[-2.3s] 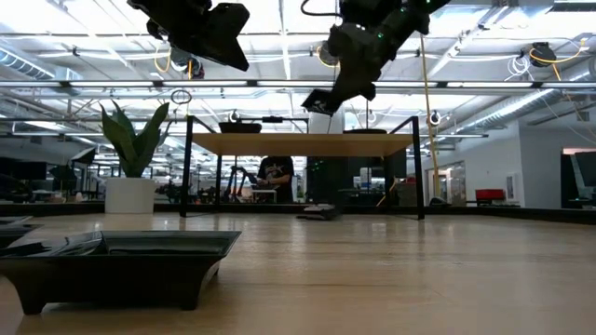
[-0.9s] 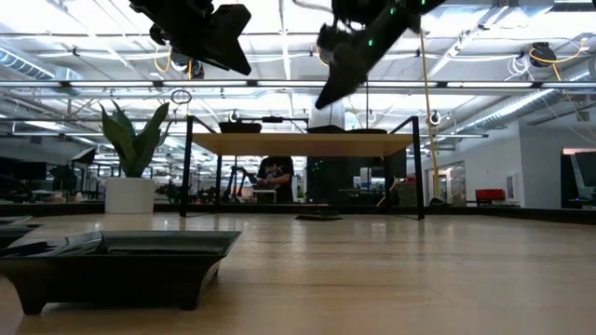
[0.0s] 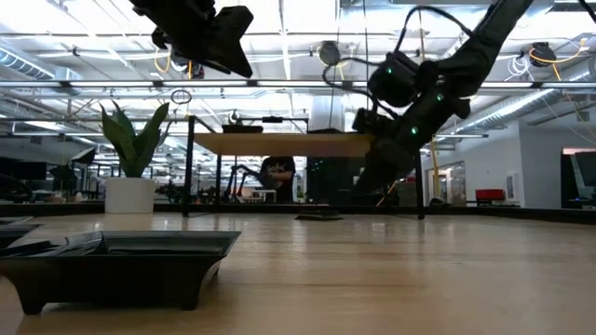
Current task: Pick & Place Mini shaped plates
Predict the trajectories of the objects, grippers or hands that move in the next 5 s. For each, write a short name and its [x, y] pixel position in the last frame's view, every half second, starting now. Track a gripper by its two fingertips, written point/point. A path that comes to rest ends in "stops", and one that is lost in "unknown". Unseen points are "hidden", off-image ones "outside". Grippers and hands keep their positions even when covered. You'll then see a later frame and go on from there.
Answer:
black diamond-shaped mini plate: [319, 216] [319, 216] [319, 216] [319, 216] [320, 216] [327, 216] [335, 216] [337, 216] [337, 216] [378, 217] [391, 218]
robot's left gripper: [234, 71]/[252, 74] [237, 75]/[254, 77] [249, 98]/[266, 100] [320, 157]/[333, 159] [304, 195]/[305, 195] [299, 210]/[300, 210] [336, 224]/[336, 225] [309, 212]/[310, 212] [313, 224]/[313, 224] [356, 229]/[356, 229] [391, 189]/[391, 189]
robot's right gripper: [348, 193]/[349, 192] [344, 190]/[342, 188] [338, 162]/[333, 165] outside outside outside outside outside outside outside [424, 1]/[406, 12]

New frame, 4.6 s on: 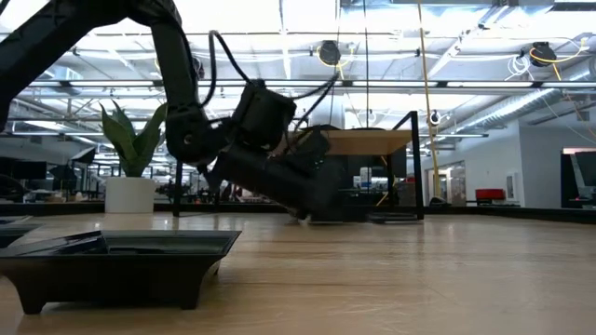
black diamond-shaped mini plate: [388, 218] [392, 218] [393, 219] [394, 219] [412, 221] [433, 223] [433, 223] [437, 223] [436, 209] [416, 130] [400, 48]
robot's left gripper: [367, 230]/[367, 230] [394, 159]/[394, 159] [373, 54]/[375, 44] [357, 45]/[359, 32] [354, 53]/[356, 41] [353, 58]/[355, 46] [353, 58]/[355, 46] [353, 59]/[354, 47] [353, 59]/[354, 47] [354, 56]/[355, 44] [355, 51]/[357, 41]
robot's right gripper: outside [426, 60]/[410, 66] [414, 188]/[399, 180] [415, 215]/[401, 206] [449, 222]/[426, 220] [442, 190]/[418, 183] [447, 221]/[417, 213] [452, 234]/[422, 227] [446, 213]/[421, 210] [428, 125]/[407, 132] [411, 41]/[393, 55]

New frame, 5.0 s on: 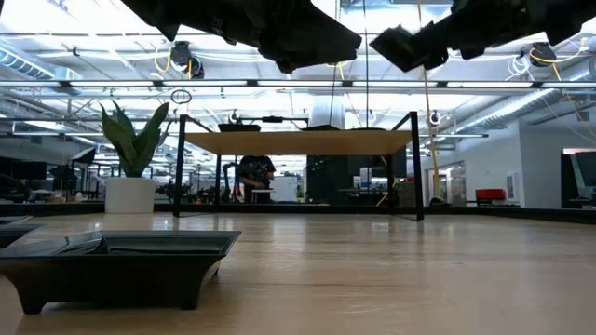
black diamond-shaped mini plate: [400, 48] [413, 26] [413, 26] [413, 26] [412, 26] [410, 27] [405, 29] [319, 6] [304, 47] [319, 72] [323, 101]
robot's left gripper: [355, 51]/[357, 41] [353, 31]/[354, 41] outside/[359, 10] outside/[392, 10] outside/[404, 12] outside/[396, 10] [391, 1]/[391, 3] outside [292, 41]/[293, 41] [308, 76]/[308, 76] [311, 115]/[311, 114]
robot's right gripper: [411, 41]/[393, 55] [428, 9]/[401, 36] [428, 8]/[401, 36] [428, 7]/[401, 35] [427, 5]/[401, 34] [427, 5]/[401, 34] [427, 5]/[401, 34] [427, 6]/[400, 33] [427, 7]/[400, 32] [428, 12]/[400, 35] [428, 12]/[401, 35]

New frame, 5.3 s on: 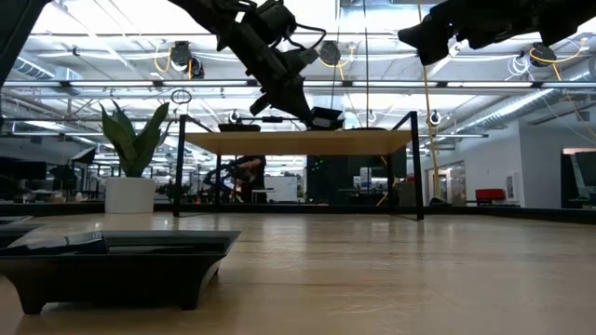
black diamond-shaped mini plate: [321, 129] [321, 129] [321, 129] [321, 129] [321, 129] [326, 129] [335, 129] stops
black diamond-shaped mini plate: [325, 118] [326, 124] [327, 126] [327, 126] [327, 126] [330, 126] [336, 126] stops
robot's left gripper: [311, 119]/[312, 119] [310, 121]/[314, 117] [308, 73]/[315, 66] [289, 4]/outside [270, 12]/[270, 12] [262, 20]/[262, 19] [237, 37]/[237, 37] [83, 138]/[83, 137] [17, 204]/[7, 196] outside outside
robot's right gripper: [428, 12]/[401, 35] [429, 12]/[401, 35] [424, 18]/[398, 38] [344, 70]/[344, 70] [299, 82]/[299, 82] [297, 113]/[297, 113] [334, 11]/[334, 11] outside outside stops

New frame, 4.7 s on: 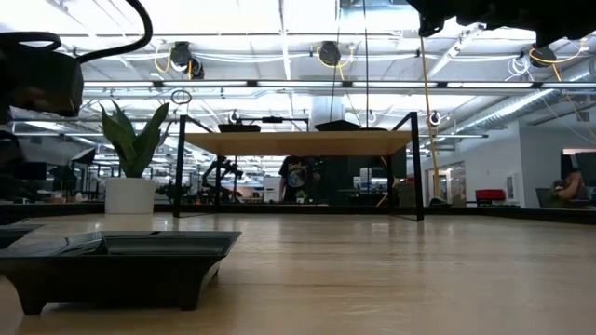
black diamond-shaped mini plate: [3, 225] [4, 225] [5, 225] [5, 225] [5, 225] [12, 215] [117, 137] [239, 40] [299, 42] [324, 79] [325, 82]
robot's left gripper: outside outside outside outside outside outside [96, 133]/[96, 133] [243, 4]/[243, 4] [282, 42]/[282, 42] [320, 65]/[320, 65] [317, 65]/[317, 65]
robot's right gripper: outside outside outside outside outside outside outside outside/[388, 1] [354, 36]/[355, 40] [344, 60]/[347, 61] [345, 71]/[348, 69]

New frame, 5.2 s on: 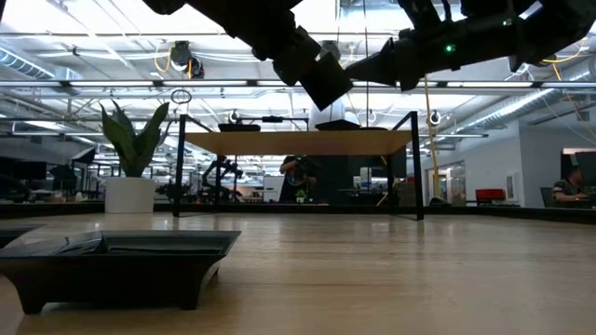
black diamond-shaped mini plate: [325, 82] [329, 81] [332, 78] [336, 75] [339, 79] [339, 105] [337, 113] [336, 113] [336, 120] stops
robot's left gripper: [317, 65]/[317, 65] [320, 64]/[320, 64] [326, 59]/[328, 60] [306, 16]/[326, 20] [284, 26]/[306, 27] [259, 59]/[282, 63] [259, 57]/[282, 61] [259, 57]/[282, 61] [259, 57]/[282, 62] [264, 61]/[286, 65] [198, 134]/[194, 118]
robot's right gripper: [344, 76]/[347, 74] [343, 77]/[345, 75] [344, 76]/[344, 76] [344, 71]/[344, 71] [348, 70]/[348, 70] [350, 106]/[350, 106] [347, 111]/[347, 111] [345, 110]/[345, 110] [344, 116]/[345, 118] [340, 98]/[342, 102] [344, 8]/[342, 13]

